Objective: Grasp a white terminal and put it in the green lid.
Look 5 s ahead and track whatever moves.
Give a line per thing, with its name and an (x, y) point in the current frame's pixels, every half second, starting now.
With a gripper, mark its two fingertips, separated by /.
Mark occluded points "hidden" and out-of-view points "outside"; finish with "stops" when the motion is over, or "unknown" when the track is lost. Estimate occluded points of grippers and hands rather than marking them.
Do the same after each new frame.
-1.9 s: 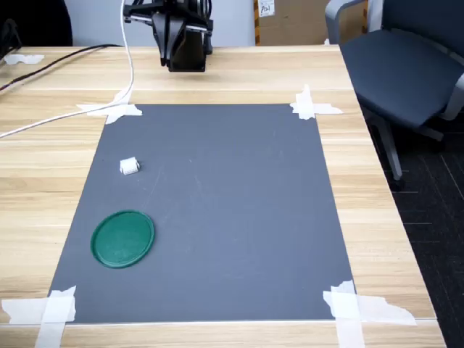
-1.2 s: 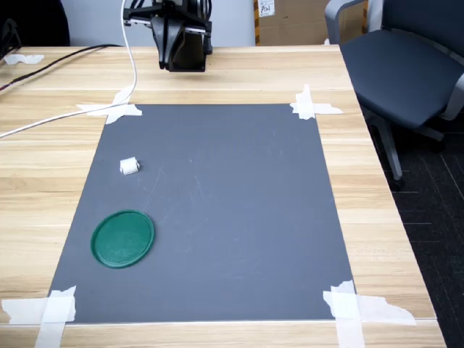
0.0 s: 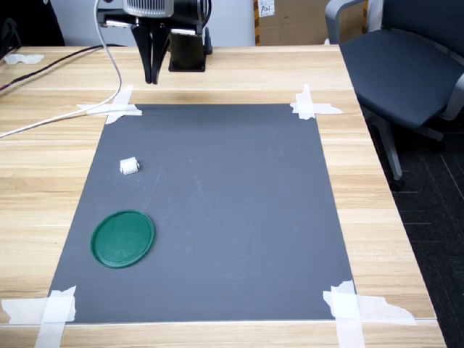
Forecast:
white terminal: (130, 166) (130, 166) (130, 166) (130, 166) (130, 166) (130, 166) (130, 166) (130, 166) (130, 166) (128, 166) (120, 169)
gripper: (154, 84)/(154, 84) (147, 94)/(147, 94) (115, 76)/(115, 76) (117, 72)/(117, 72) (135, 60)/(134, 60) (145, 54)/(142, 55) (149, 73)/(105, 83) (134, 95)/(87, 107) (131, 120)/(91, 136) (144, 143)/(108, 160) (151, 157)/(118, 175)

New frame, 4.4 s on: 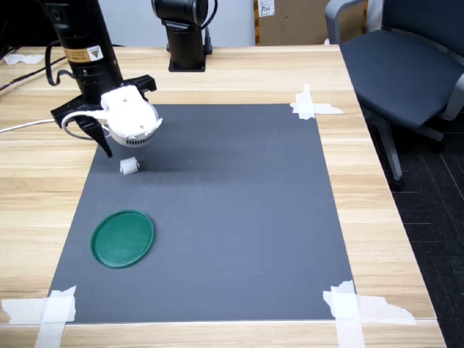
white terminal: (130, 166) (121, 168) (113, 170) (107, 172) hidden hidden hidden hidden (125, 230) stops
gripper: (143, 139)/(108, 155) (150, 156)/(116, 173) (144, 164)/(125, 173) (113, 169)/(87, 178) (103, 183)/(75, 192) (123, 210)/(98, 220) (129, 222)/(106, 233) (138, 220)/(102, 238) (111, 178)/(72, 189) (98, 73)/(97, 73) outside

